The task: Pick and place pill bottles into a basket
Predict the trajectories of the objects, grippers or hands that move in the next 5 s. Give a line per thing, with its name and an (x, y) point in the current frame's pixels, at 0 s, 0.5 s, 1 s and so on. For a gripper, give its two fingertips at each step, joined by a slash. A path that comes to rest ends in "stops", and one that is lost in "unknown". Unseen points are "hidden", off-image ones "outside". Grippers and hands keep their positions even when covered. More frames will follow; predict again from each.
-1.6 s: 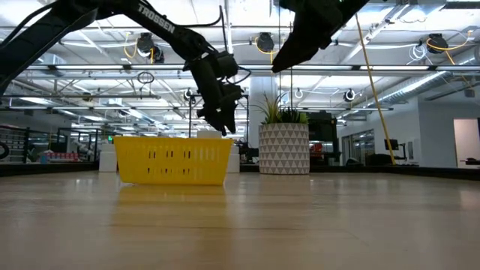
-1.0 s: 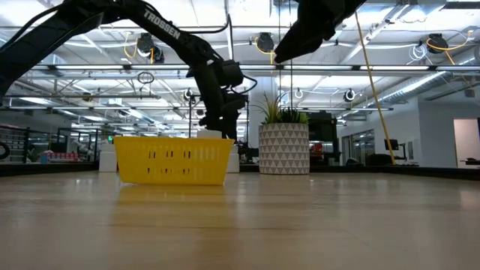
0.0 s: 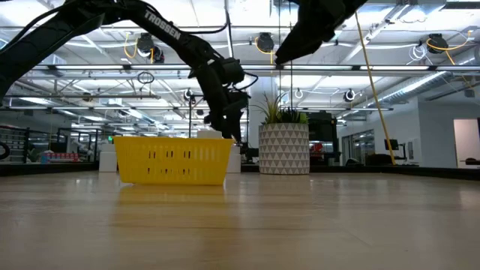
white pill bottle: (233, 159) (233, 159) (233, 159) (233, 159) (233, 159) (233, 159) (232, 159) (232, 159) (232, 159) (223, 144) (212, 91)
robot's left gripper: (232, 142)/(240, 141) (231, 139)/(239, 137) (234, 139)/(241, 137) (227, 141)/(237, 140) (228, 148)/(238, 147) (229, 150)/(238, 149) (229, 150)/(239, 149) (229, 153)/(238, 152) (231, 152)/(237, 152) (223, 140)/(227, 139) (213, 87)/(216, 83)

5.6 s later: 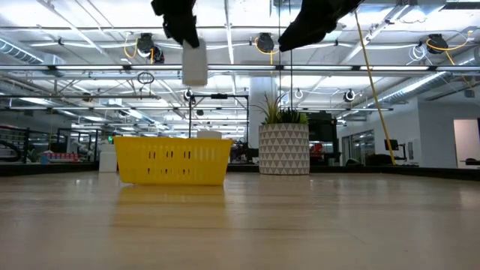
white pill bottle: (195, 62) (176, 117) (183, 121) (193, 132) (201, 140) (208, 148) (214, 154) stops
robot's left gripper: (196, 56)/(196, 48) (181, 106)/(179, 102) (187, 107)/(185, 102) (194, 120)/(191, 116) (200, 125)/(198, 122) (208, 127)/(205, 121) (213, 123)/(210, 117) (217, 116)/(214, 112) (189, 63)/(185, 55) (172, 62)/(168, 56) (171, 63)/(168, 56)
robot's right gripper: (279, 44)/(280, 51) (279, 44)/(280, 50) (279, 45)/(280, 51) (279, 45)/(280, 51) (279, 45)/(280, 51) (280, 45)/(280, 52) (280, 45)/(280, 52) (285, 55)/(286, 61) (304, 48)/(308, 56) (397, 37)/(396, 58) (456, 20)/(447, 50)

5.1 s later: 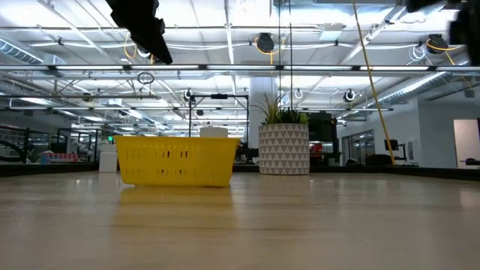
robot's left gripper: (171, 63)/(168, 56) (171, 63)/(168, 56) (167, 71)/(163, 66) (161, 83)/(157, 79) stops

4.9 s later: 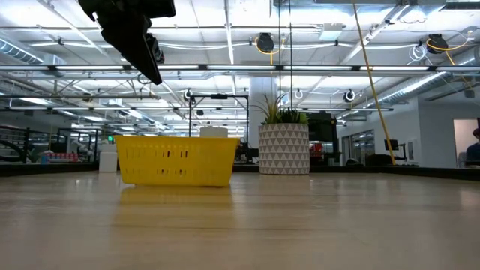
white pill bottle: hidden hidden hidden hidden hidden (424, 24) (327, 2) hidden hidden hidden hidden
robot's left gripper: (160, 83)/(156, 78) (160, 83)/(156, 78) (160, 83)/(156, 78) (162, 81)/(158, 74) (170, 73)/(166, 64) (190, 54)/(186, 41) (195, 27)/(187, 7) (222, 0)/outside outside outside outside
robot's right gripper: outside outside outside outside outside outside/(437, 15) outside outside outside outside outside

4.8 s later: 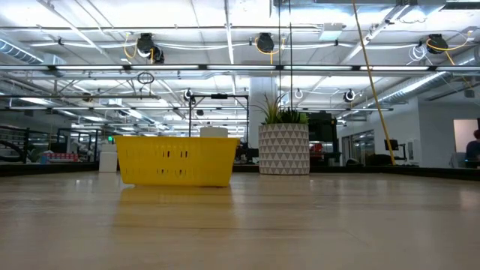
white pill bottle: hidden hidden hidden hidden (213, 1) (216, 7) (218, 10) (219, 9) (219, 7) (219, 6) (225, 3)
robot's left gripper: outside outside outside (214, 13)/outside (218, 8)/outside (224, 23)/outside (219, 29)/(215, 1) (213, 31)/(210, 12) (218, 23)/outside (216, 19)/(212, 0) (222, 16)/outside
robot's right gripper: outside outside outside outside outside (237, 6)/(234, 10) (238, 9)/(234, 12) (238, 8)/(234, 12) (238, 6)/(234, 10) (237, 5)/(233, 9) outside

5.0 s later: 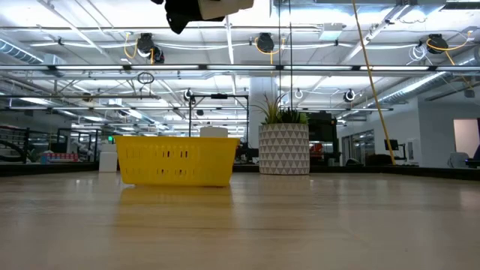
robot's left gripper: (222, 16)/outside (227, 14)/outside outside outside outside outside outside outside outside outside outside

